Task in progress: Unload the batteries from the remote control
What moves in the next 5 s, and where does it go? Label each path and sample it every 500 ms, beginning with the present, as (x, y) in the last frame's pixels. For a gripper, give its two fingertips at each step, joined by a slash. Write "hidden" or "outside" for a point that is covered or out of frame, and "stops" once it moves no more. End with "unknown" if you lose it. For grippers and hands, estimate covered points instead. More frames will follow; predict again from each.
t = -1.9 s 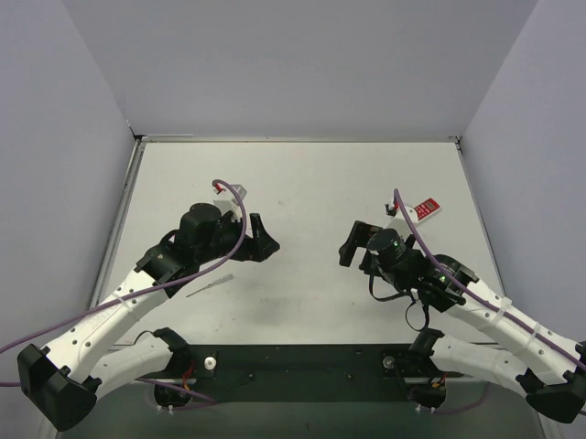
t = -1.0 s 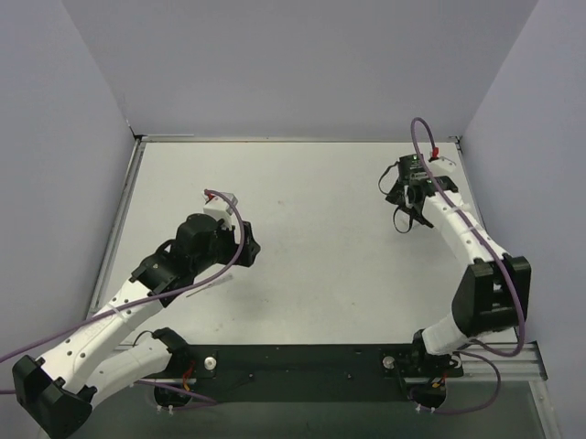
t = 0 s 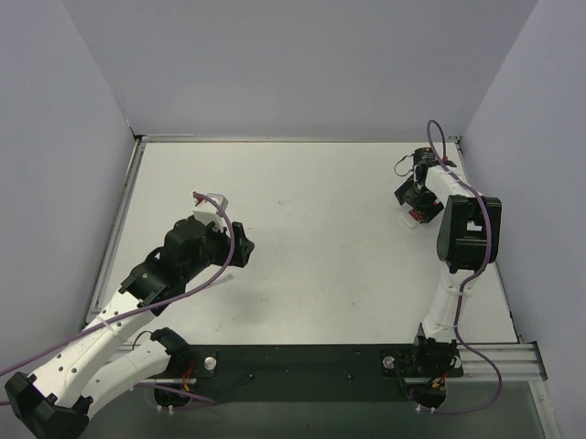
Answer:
red and white remote control: (421, 213) (421, 213) (420, 213) (389, 216) (326, 240) (304, 256) (297, 264) (296, 266) (298, 263) (297, 262) hidden
robot's left gripper: (225, 238)/(253, 243) (224, 236)/(252, 241) (223, 234)/(250, 239) (222, 236)/(248, 238) (248, 237)/(268, 235) (269, 237)/(286, 231) (282, 246)/(287, 244) (282, 249)/(286, 246) (278, 250)/(282, 247) (275, 247)/(279, 244) (270, 248)/(281, 238)
robot's right gripper: (404, 205)/(421, 220) (408, 206)/(423, 220) (411, 212)/(421, 221) (382, 213)/(394, 220) (315, 250)/(326, 247) (300, 268)/(311, 262) (294, 275)/(305, 269) (291, 278)/(311, 262) (293, 280)/(301, 271) (302, 280)/(309, 272) (303, 276)/(306, 273)

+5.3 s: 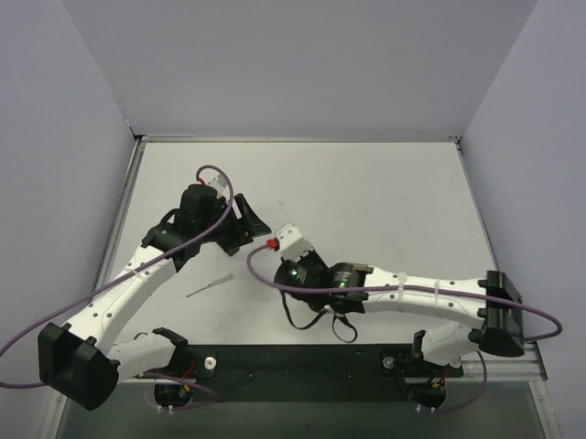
red and white remote control: hidden (299, 235) (286, 236) (280, 237) (277, 239) (276, 242) (275, 247) (274, 251) stops
white battery cover: hidden (306, 252) (294, 254) (288, 255) (286, 257) (286, 259) (285, 263) stops
robot's left gripper: (252, 239)/(270, 229) (257, 240)/(270, 235) (263, 236)/(274, 231) (267, 238)/(274, 232) (269, 231)/(271, 229) (267, 234)/(269, 231) (267, 243)/(270, 240) (265, 247)/(269, 244) stops
robot's right gripper: (307, 263)/(310, 261) (311, 250)/(313, 250) (297, 247)/(298, 247) (292, 251)/(293, 252) (290, 253)/(291, 254) (293, 254)/(302, 260) (295, 255)/(307, 266) (293, 255)/(304, 266) (291, 256)/(301, 267) (287, 259)/(297, 270) (286, 262)/(292, 269)

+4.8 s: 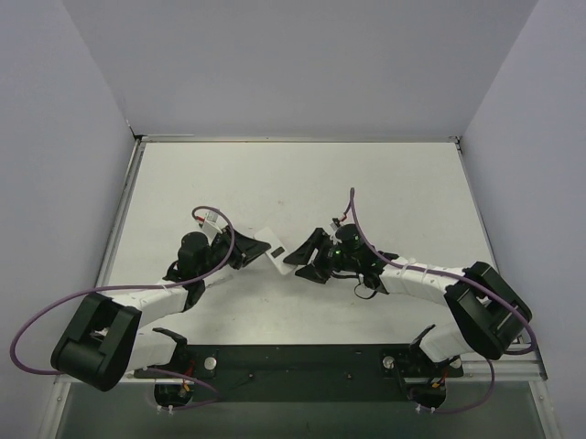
red and white remote control: (275, 252) (277, 252) (281, 251) (288, 251) (291, 252) (286, 255) (290, 255) (312, 256) (333, 260) (331, 261) (329, 262)
white battery cover: (286, 266) (287, 266) (291, 266) (298, 266) (302, 269) (304, 281) (307, 294) stops
robot's left gripper: (267, 247)/(269, 244) (266, 246)/(268, 243) (270, 248)/(272, 245) (279, 245)/(281, 242) (281, 247)/(284, 244) (278, 250)/(281, 247) (273, 243)/(278, 242) (312, 250)/(316, 249) (326, 250)/(331, 249) (319, 255)/(332, 251) (296, 247)/(321, 243)
robot's right gripper: (286, 262)/(294, 271) (288, 263)/(290, 266) (293, 266)/(295, 268) (301, 264)/(303, 266) (305, 266)/(309, 271) (311, 270)/(313, 273) (323, 274)/(333, 283) (345, 263)/(365, 275) (352, 270)/(373, 281) stops

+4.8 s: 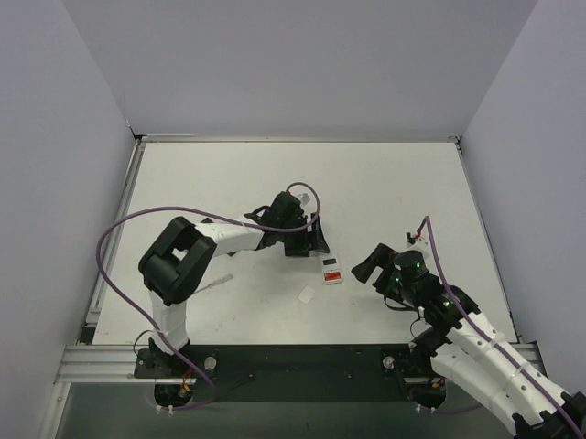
black remote control: (219, 237) (219, 237) (219, 237) (219, 237) (222, 234) (252, 221) (280, 218) (292, 219) (293, 229) (294, 246) (293, 251)
robot's left gripper: (309, 253)/(329, 249) (237, 220)/(263, 211) (206, 235)/(229, 225) (206, 245)/(227, 235) (212, 242)/(223, 236) (243, 225)/(253, 218) (288, 227)/(291, 222) (293, 229)/(295, 224) (293, 230)/(297, 224) (289, 229)/(298, 224) (292, 233)/(294, 232)
robot's right gripper: (354, 271)/(375, 282) (355, 270)/(376, 281) (355, 272)/(375, 283) (355, 271)/(375, 282) (354, 271)/(374, 281) (323, 261)/(336, 266) (292, 256)/(302, 260) (288, 249)/(291, 250) (293, 255)/(297, 255) (296, 273)/(302, 271) (299, 278)/(307, 275)

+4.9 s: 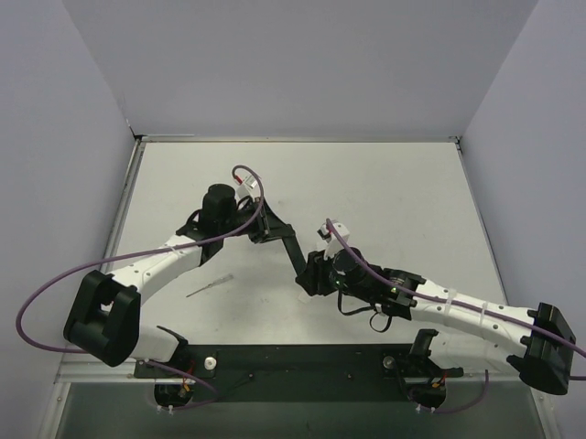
black remote control: (294, 252) (286, 246) (279, 240) stops
black battery cover: (300, 266) (294, 261) (288, 257) stops
robot's left gripper: (291, 233)/(294, 231) (282, 224)/(284, 222) (272, 219)/(273, 218) (272, 219)/(273, 218) stops
robot's right gripper: (299, 278)/(307, 274) (295, 269)/(315, 265) (288, 258)/(301, 263) (279, 253)/(289, 260) (281, 250)/(291, 258) (283, 248)/(292, 255) (287, 251)/(290, 254) (289, 255)/(292, 257) (285, 252)/(293, 261) (283, 251)/(288, 258) (286, 254)/(288, 258)

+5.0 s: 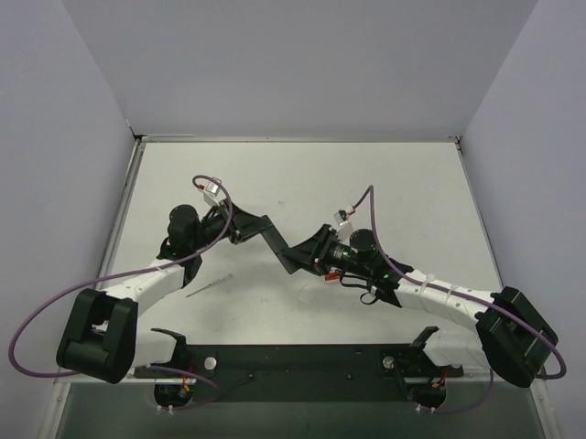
robot's right gripper: (285, 254)/(288, 258) (287, 256)/(289, 260) (292, 263)/(294, 266) (296, 264)/(297, 265) (298, 264)/(300, 266) (292, 258)/(301, 268) (284, 253)/(293, 262) (286, 257)/(289, 260) (292, 263)/(294, 266) (296, 265)/(297, 267) (298, 265)/(298, 265)

